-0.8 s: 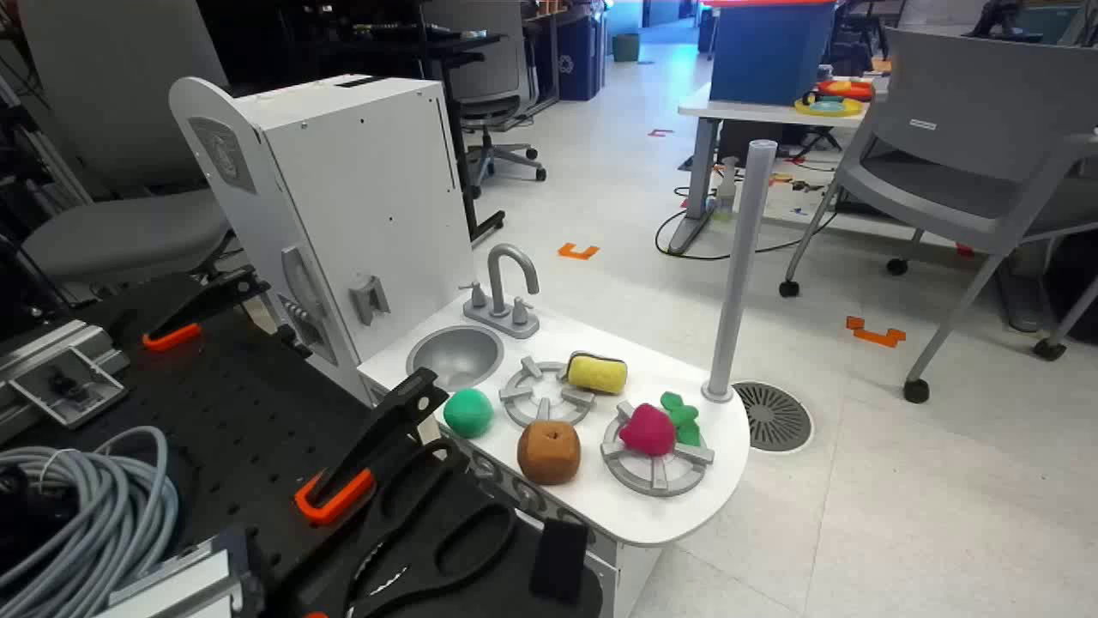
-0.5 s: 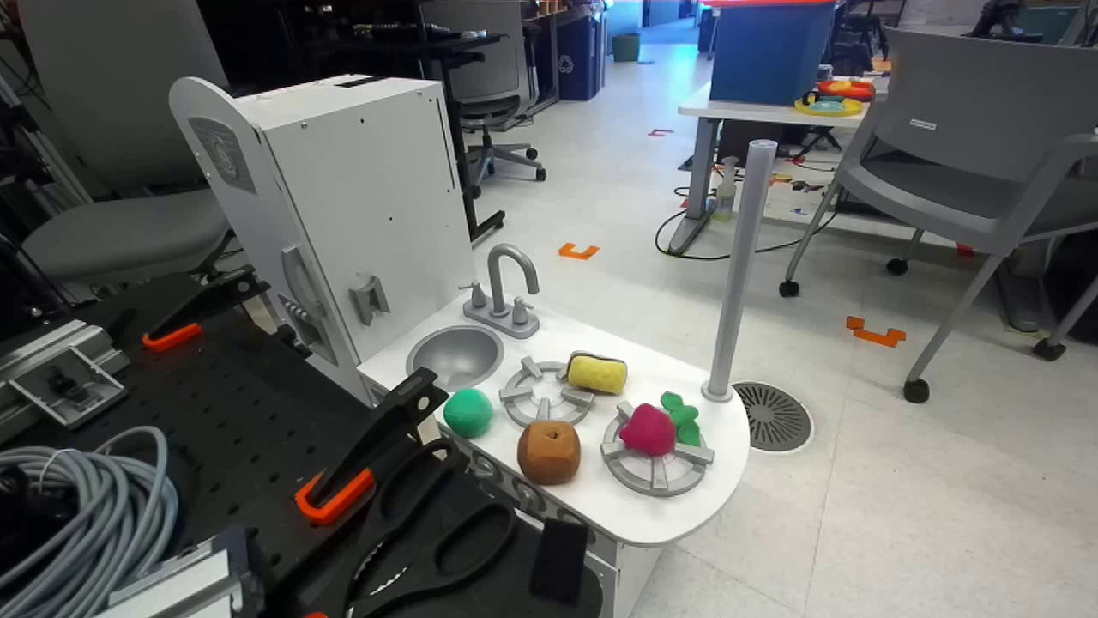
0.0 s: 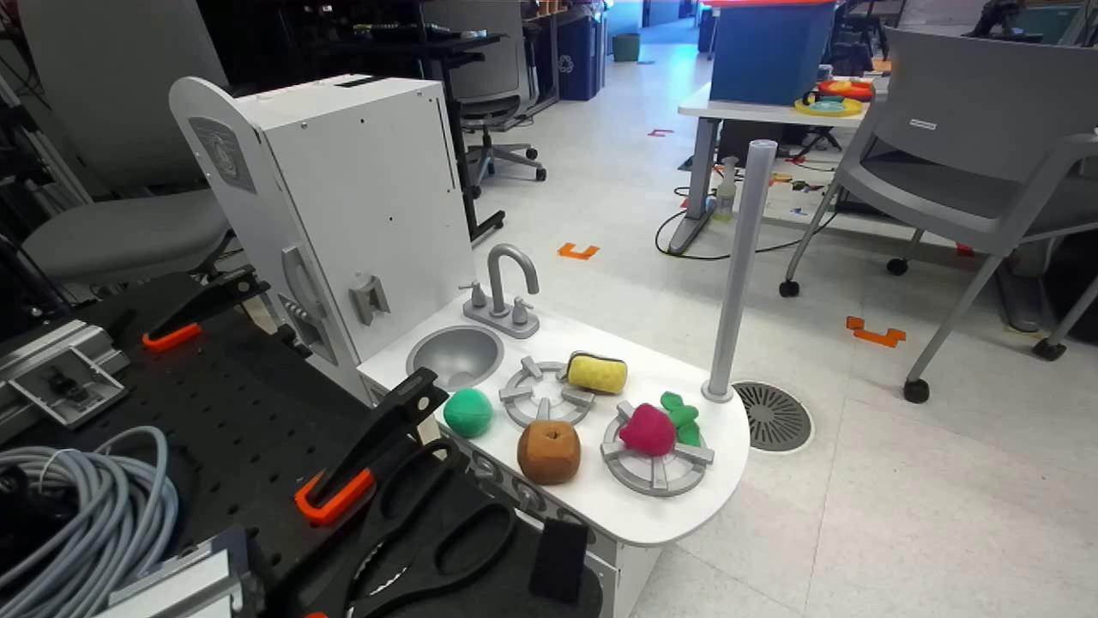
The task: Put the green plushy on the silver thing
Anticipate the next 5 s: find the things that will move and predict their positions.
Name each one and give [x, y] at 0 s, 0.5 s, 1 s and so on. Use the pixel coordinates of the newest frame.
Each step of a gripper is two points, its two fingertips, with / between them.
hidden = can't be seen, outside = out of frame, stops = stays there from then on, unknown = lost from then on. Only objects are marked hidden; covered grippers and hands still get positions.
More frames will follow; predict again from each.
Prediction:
green plush ball: [468, 412] [468, 412] [468, 412] [468, 412] [468, 412] [468, 412] [468, 412] [472, 411] [478, 374] [507, 342] [541, 352]
gripper: outside outside outside [303, 66]/[254, 64] [449, 240]/[393, 235] [477, 336]/[427, 325] [478, 393]/[435, 378] [496, 412]/[468, 403] [496, 385]/[487, 381] [519, 346]/[513, 343] [560, 354]/[555, 350]

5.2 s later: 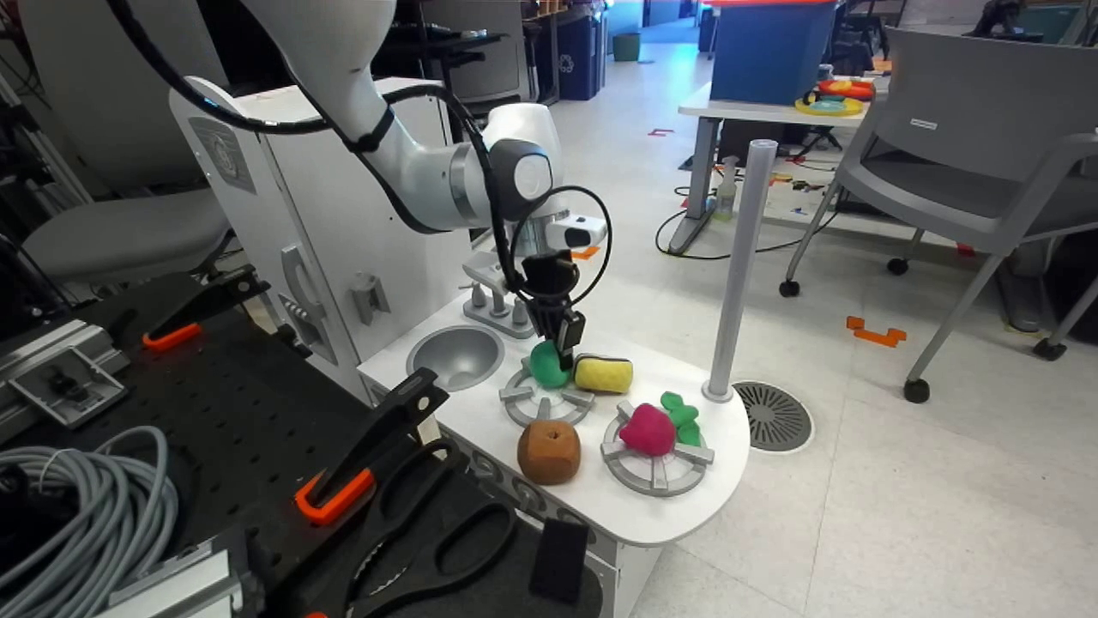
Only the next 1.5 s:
gripper: [566, 368]/[561, 365] [571, 370]/[560, 364] [576, 386]/[548, 373] [564, 341]/[528, 329]

